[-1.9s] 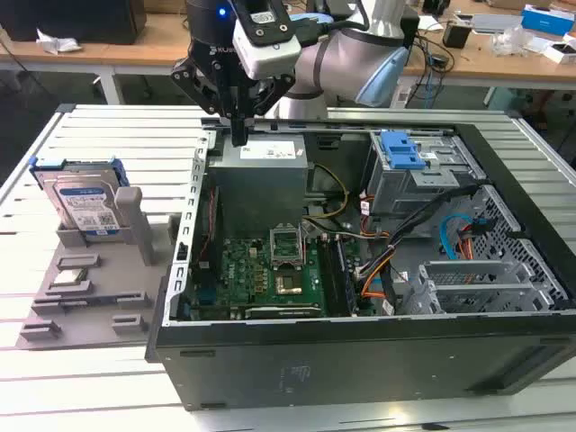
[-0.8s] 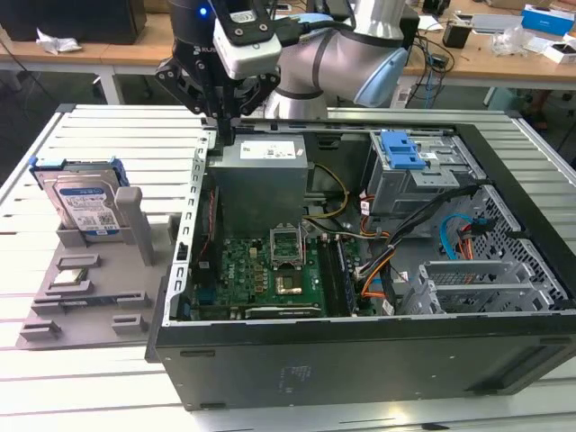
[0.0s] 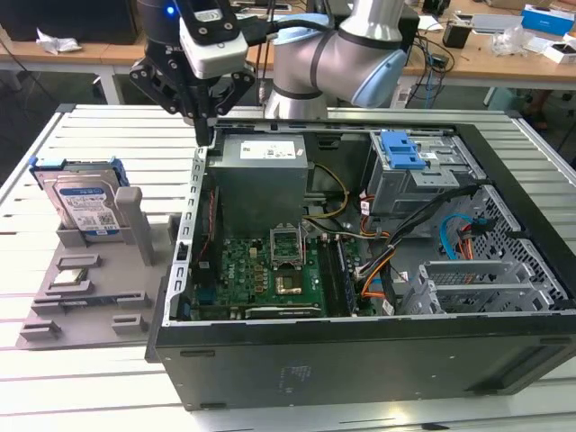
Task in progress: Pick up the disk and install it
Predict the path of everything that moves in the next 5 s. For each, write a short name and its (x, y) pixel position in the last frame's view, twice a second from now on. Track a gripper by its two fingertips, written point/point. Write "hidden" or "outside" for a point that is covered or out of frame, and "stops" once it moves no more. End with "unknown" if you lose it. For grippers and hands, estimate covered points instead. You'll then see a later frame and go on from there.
black robot gripper: (201, 145)/(208, 144) (193, 145)/(200, 144) (185, 145)/(192, 144) (180, 145)/(187, 144) (177, 145)/(185, 144) (173, 145)/(181, 144) (168, 145)/(176, 144) (162, 145)/(169, 144) (156, 145)/(163, 144) (151, 145)/(158, 144) (147, 145)/(154, 144)

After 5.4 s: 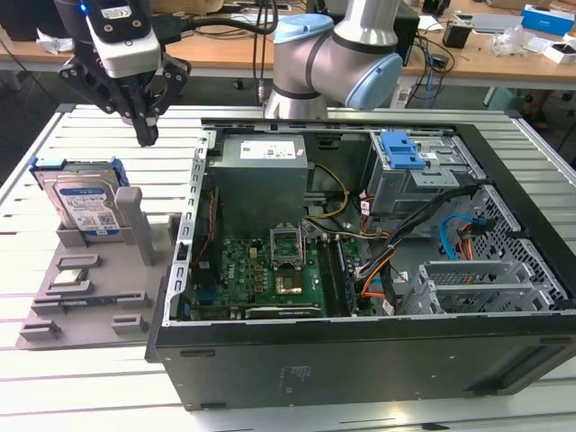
black robot gripper: (144, 145)/(151, 144) (141, 145)/(148, 144) (138, 145)/(145, 144) (134, 145)/(142, 144) (131, 145)/(138, 144) (126, 145)/(133, 144) (120, 145)/(127, 144) (114, 145)/(121, 144) (108, 145)/(115, 144) (102, 145)/(109, 144) (96, 145)/(103, 144)

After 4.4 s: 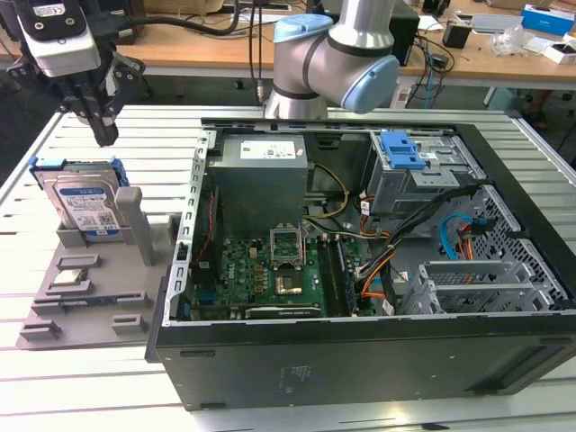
black robot gripper: (104, 145)/(111, 144) (97, 145)/(104, 144) (91, 145)/(99, 144) (86, 145)/(94, 144) (78, 145)/(85, 144) (70, 145)/(77, 144) (65, 145)/(72, 144) (59, 145)/(67, 144) (53, 145)/(60, 144) (47, 145)/(54, 144) (41, 145)/(48, 144)

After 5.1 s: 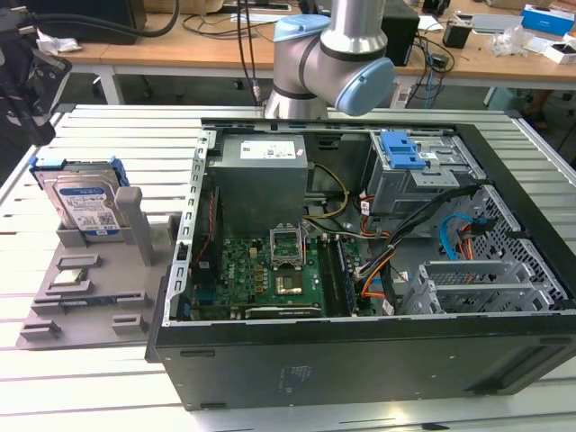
black robot gripper: (40, 145)/(47, 144) (33, 145)/(40, 144) (27, 145)/(34, 144) stops

